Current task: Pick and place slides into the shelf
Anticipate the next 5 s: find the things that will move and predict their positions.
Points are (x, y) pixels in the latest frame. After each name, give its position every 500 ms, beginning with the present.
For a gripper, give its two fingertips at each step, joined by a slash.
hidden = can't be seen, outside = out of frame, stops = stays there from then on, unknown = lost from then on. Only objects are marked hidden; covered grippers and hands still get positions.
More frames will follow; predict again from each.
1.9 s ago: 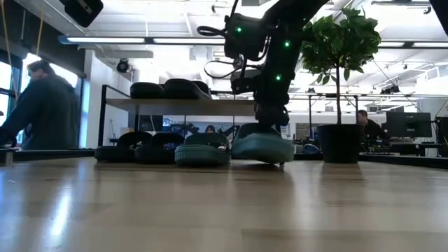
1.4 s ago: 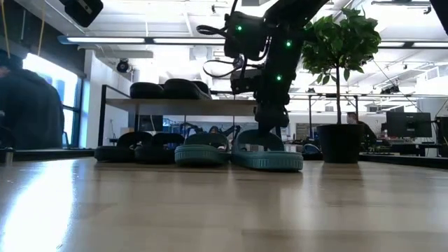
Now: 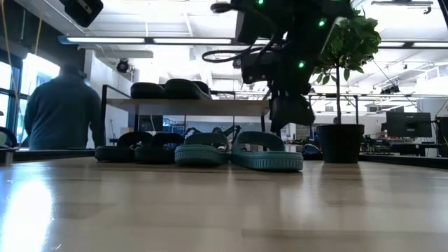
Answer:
teal slide sandal: (266, 151) (266, 151) (266, 151) (266, 151) (265, 151) (262, 151) (258, 151) stops
teal slide sandal: (203, 150) (203, 150) (203, 150) (203, 150) (204, 150) (209, 150) (213, 150) stops
black slide sandal: (160, 149) (160, 149) (160, 149) (160, 149) (161, 149) (164, 149) (167, 149) stops
robot's right gripper: (273, 130)/(272, 120) (287, 100)/(288, 97) (329, 76)/(329, 76) (311, 156)/(311, 156) (284, 166)/(284, 166) (274, 163)/(274, 163) (272, 162)/(272, 162) (268, 160)/(268, 160) (261, 123)/(261, 123) (285, 85)/(285, 85) (294, 88)/(294, 88)

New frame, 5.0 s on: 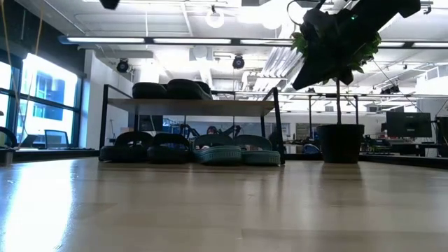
robot's left gripper: outside (167, 8)/(166, 7) (211, 112)/(211, 112) (237, 146)/(238, 147) (226, 154)/(226, 155) (222, 159)/(222, 160) (221, 165)/(221, 165) (210, 134)/(210, 135) (153, 127)/(153, 128) (133, 164)/(133, 164) (141, 162)/(141, 163)
robot's right gripper: (294, 88)/(294, 88) (297, 91)/(297, 91) (308, 100)/(308, 100) (313, 98)/(313, 98) (325, 102)/(325, 102) (325, 104)/(325, 104) (325, 104)/(325, 104) (325, 104)/(325, 104) (326, 102)/(326, 102) (322, 103)/(322, 103) (321, 105)/(321, 105)

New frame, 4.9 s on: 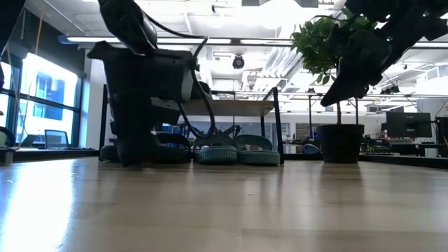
robot's left gripper: (139, 163)/(139, 163) (144, 162)/(144, 163) (145, 158)/(146, 159) (146, 157)/(146, 158) (143, 157)/(144, 158) (101, 157)/(102, 157) (102, 163)/(103, 163) (104, 163)/(105, 163) (114, 153)/(115, 153) (115, 151)/(116, 152) (142, 139)/(143, 139)
robot's right gripper: (321, 105)/(321, 105) (321, 105)/(321, 105) (321, 105)/(321, 105) (321, 105)/(321, 105) (322, 105)/(322, 105) (324, 105)/(324, 105) (324, 105)/(324, 105) (324, 106)/(324, 106) (321, 109)/(321, 109) (320, 138)/(320, 138) (317, 155)/(317, 155)

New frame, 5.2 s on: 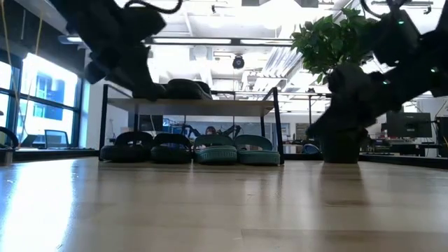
dark thick-soled slide: (189, 90) (191, 90) (193, 91) (195, 91) (195, 91) (195, 91) (196, 91) (197, 91) (201, 91) stops
robot's left gripper: (157, 104)/(158, 104) (171, 94)/(172, 94) (177, 93)/(177, 93) (175, 32)/(176, 32) (148, 60)/(148, 60) (146, 86)/(147, 86) (149, 88)/(149, 88) (150, 89)/(151, 89) (153, 88)/(154, 88) (150, 82)/(150, 82) (153, 87)/(153, 87)
robot's right gripper: (305, 136)/(305, 136) (295, 121)/(295, 121) (297, 126)/(297, 126) (286, 114)/(286, 114) (275, 98)/(275, 98) (275, 94)/(275, 94) (278, 99)/(278, 99) (279, 100)/(279, 100) stops

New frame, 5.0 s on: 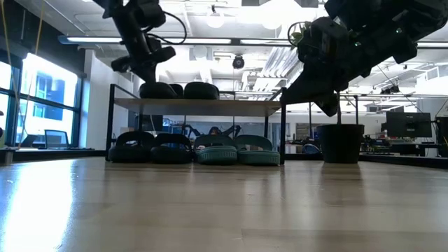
robot's left gripper: (153, 87)/(153, 87) (151, 89)/(151, 89) (151, 90)/(151, 90) (150, 91)/(150, 91) (149, 75)/(149, 75) outside outside outside outside outside outside
robot's right gripper: (279, 102)/(279, 102) (280, 103)/(280, 103) (280, 104)/(280, 104) (280, 104)/(280, 104) (280, 103)/(280, 103) (279, 20)/(279, 20) outside outside outside outside outside

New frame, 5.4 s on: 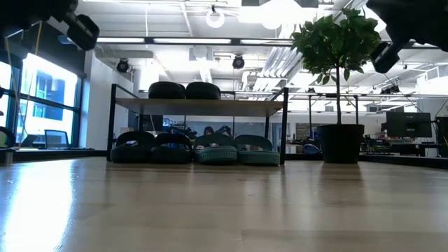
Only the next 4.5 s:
robot's left gripper: outside (103, 37)/(103, 37) (105, 75)/(105, 75) (100, 88)/(100, 88) stops
robot's right gripper: (367, 5)/(367, 5) (365, 76)/(365, 76) (355, 79)/(355, 79) stops

